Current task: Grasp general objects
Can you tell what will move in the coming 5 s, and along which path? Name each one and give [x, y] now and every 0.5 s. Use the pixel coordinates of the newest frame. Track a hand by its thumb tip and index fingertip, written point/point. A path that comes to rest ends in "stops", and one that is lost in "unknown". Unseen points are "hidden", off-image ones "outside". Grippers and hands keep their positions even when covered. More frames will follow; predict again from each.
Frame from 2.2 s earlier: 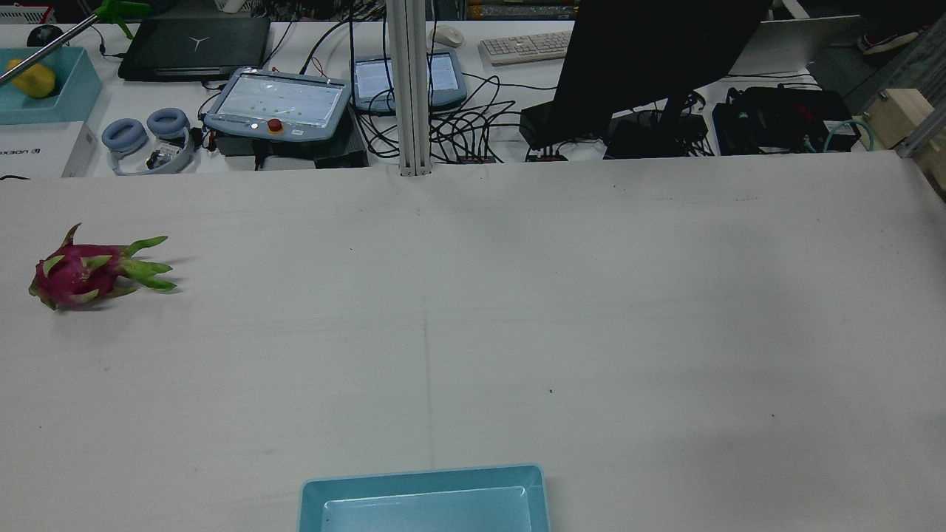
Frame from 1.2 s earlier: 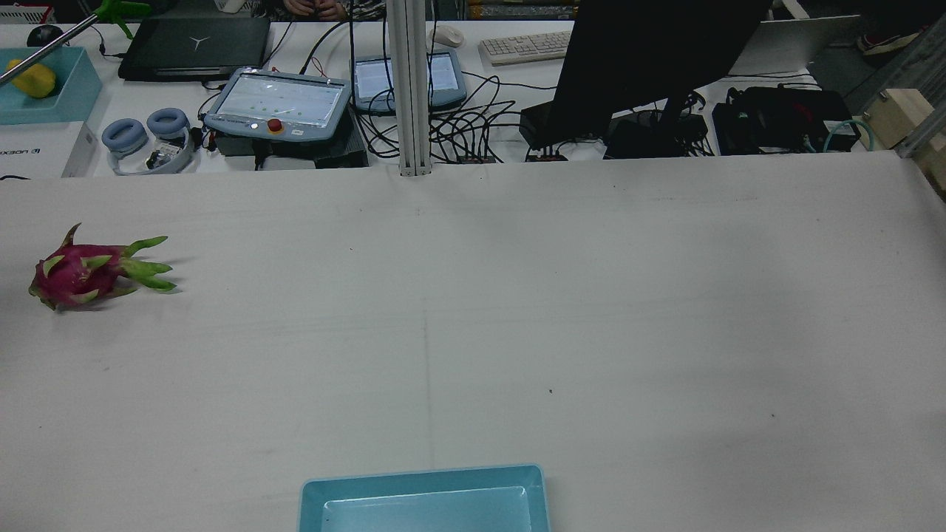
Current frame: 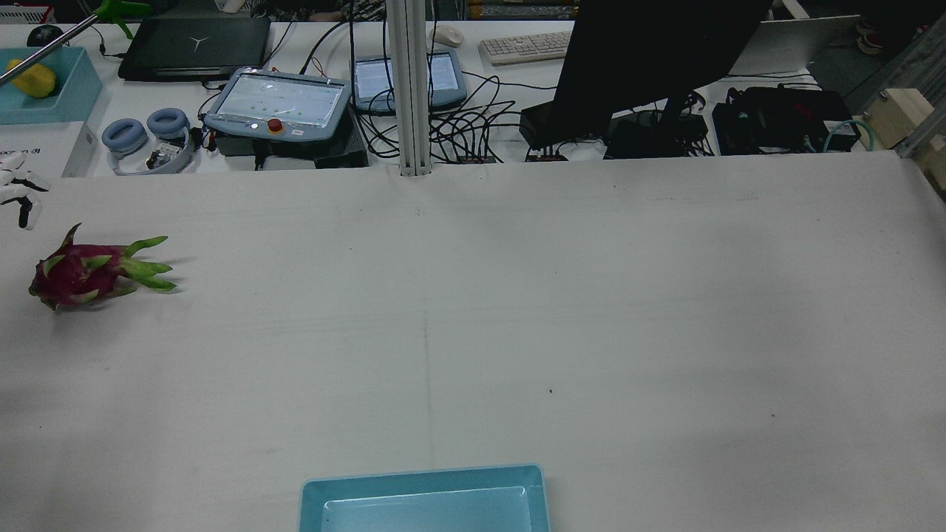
left five-fingered robot hand: [0, 276]/[24, 228] [1, 277]/[19, 227] [2, 279]/[16, 232] [0, 278]/[23, 234] [6, 266]/[47, 225] [30, 267]/[69, 224] [59, 287]/[88, 241] [66, 301]/[118, 263] [65, 303]/[120, 267] [60, 307]/[115, 272] [57, 309]/[110, 273]
human hand on the right: outside [453, 24]/[453, 41] [464, 31]/[460, 42] [464, 31]/[461, 42] [464, 31]/[460, 43] [464, 31]/[460, 43] [464, 31]/[460, 43] [464, 31]/[460, 43] [464, 31]/[460, 43] [464, 31]/[460, 43] [492, 26]/[490, 40]

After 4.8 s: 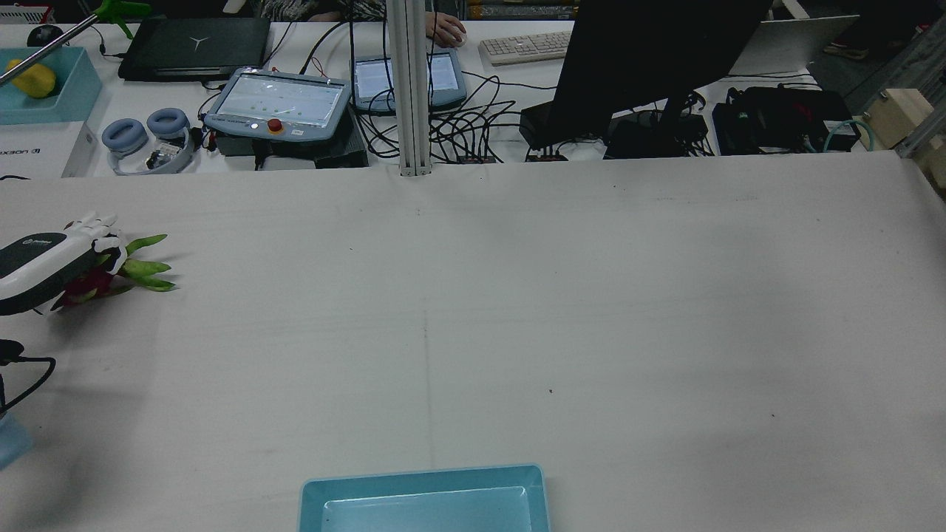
pink dragon fruit: [92, 272] [90, 274] [79, 279] [35, 306] [20, 316] [15, 320] stops
left five-fingered robot hand: [58, 309]/[112, 273] [56, 310]/[108, 274] [48, 316]/[102, 276] [12, 341]/[96, 270] [11, 333]/[85, 276] [10, 323]/[76, 268] [3, 328]/[71, 278] [0, 309]/[58, 264] [0, 305]/[38, 265] [0, 317]/[27, 281] [0, 324]/[26, 288]
human hand on the right: [464, 31]/[460, 43] [534, 20]/[535, 38] [572, 34]/[571, 53] [566, 33]/[564, 53] [511, 27]/[507, 43] [474, 29]/[468, 41] [466, 31]/[460, 41] stops

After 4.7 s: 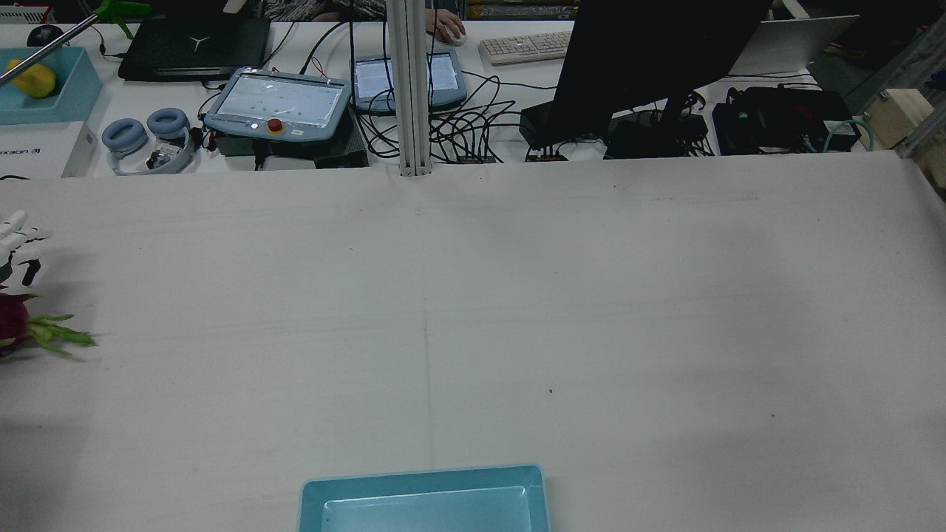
pink dragon fruit: [15, 325] [13, 326] [12, 326] [10, 327] [7, 327] [7, 327] [5, 327] [3, 329] [5, 328] [11, 321] [31, 311]
left five-fingered robot hand: [0, 321]/[27, 285] [0, 326]/[26, 289] [0, 332]/[25, 293] [0, 337]/[24, 297] [0, 337]/[27, 299] [0, 338]/[27, 301] [0, 341]/[20, 307] [0, 343]/[14, 313] [0, 344]/[5, 309] [0, 340]/[10, 297] [0, 334]/[36, 282]
human hand on the right: [464, 30]/[458, 38] [464, 30]/[458, 38] [464, 30]/[458, 38] [466, 27]/[460, 36] [485, 13]/[481, 25] [520, 27]/[516, 38] [531, 28]/[532, 43] [528, 26]/[528, 38] [520, 15]/[519, 25] outside outside

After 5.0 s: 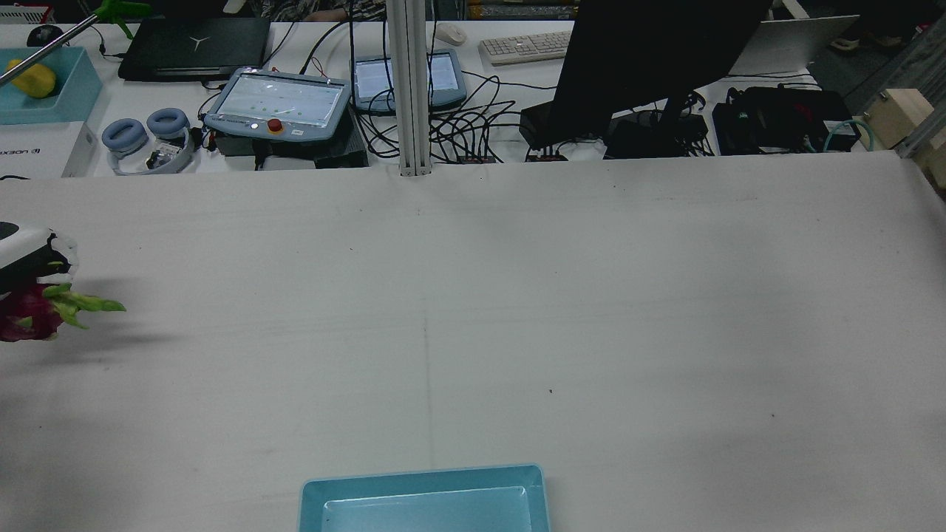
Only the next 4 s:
pink dragon fruit: [33, 310] [64, 331] [125, 382] [203, 458] hidden hidden hidden hidden [383, 531]
left five-fingered robot hand: [0, 334]/[38, 281] [11, 351]/[67, 296] [59, 397]/[126, 343] [202, 491]/[271, 460] [318, 531]/[389, 531] [340, 531]/[425, 531] [344, 531]/[466, 531] [292, 504]/[401, 480] [187, 452]/[240, 383]

